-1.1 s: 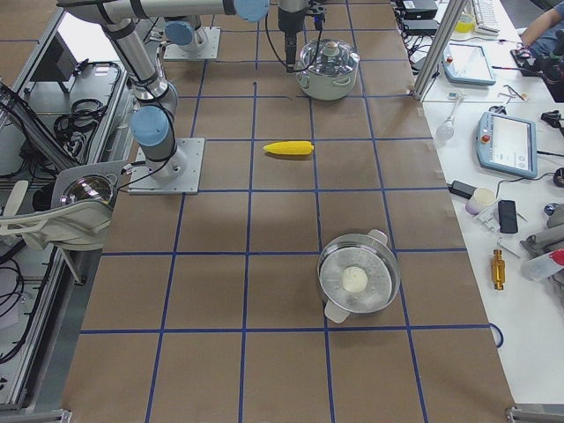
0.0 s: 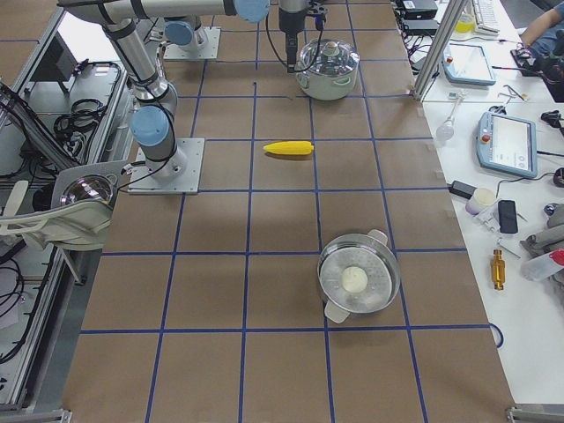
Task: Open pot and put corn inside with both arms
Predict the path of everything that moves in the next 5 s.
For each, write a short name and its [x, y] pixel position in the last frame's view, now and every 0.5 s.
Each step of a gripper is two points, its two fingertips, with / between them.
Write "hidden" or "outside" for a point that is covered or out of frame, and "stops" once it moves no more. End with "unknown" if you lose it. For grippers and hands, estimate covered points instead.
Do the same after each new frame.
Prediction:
left gripper: [291, 72]/[291, 64] [291, 72]/[291, 64] [291, 72]/[291, 64] [291, 72]/[291, 64] [293, 78]/[293, 70] [296, 87]/[296, 79] [299, 96]/[299, 87] [299, 116]/[299, 108] [297, 142]/[297, 133] [295, 150]/[295, 140] [296, 151]/[296, 141]
right gripper: outside outside outside outside outside outside [341, 37]/[338, 31] [339, 44]/[336, 37] [336, 53]/[333, 47] stops

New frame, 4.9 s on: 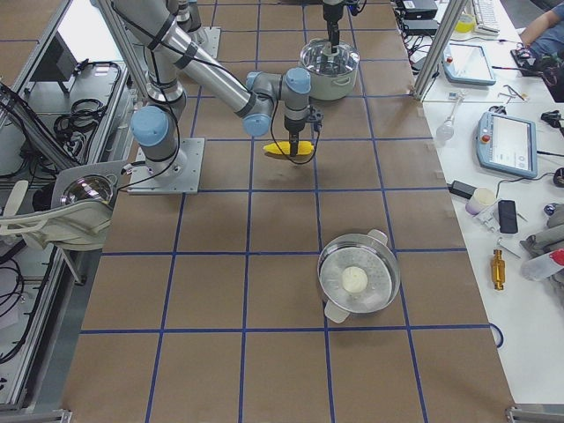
yellow corn cob: [289, 148] [300, 129] [311, 110] [322, 90] [333, 57] [333, 55] [331, 62] [329, 68] stops
glass pot lid: [330, 56] [329, 41] [329, 25] [329, 10] hidden hidden hidden hidden hidden hidden hidden
left gripper: [293, 156]/[293, 145] [304, 136]/[304, 126] [315, 116]/[315, 108] [326, 96]/[326, 89] [338, 61]/[338, 55] [339, 54]/[339, 48] [337, 54]/[337, 47] [335, 54]/[335, 47] [333, 64]/[333, 57] [332, 78]/[332, 70] [323, 82]/[323, 74]

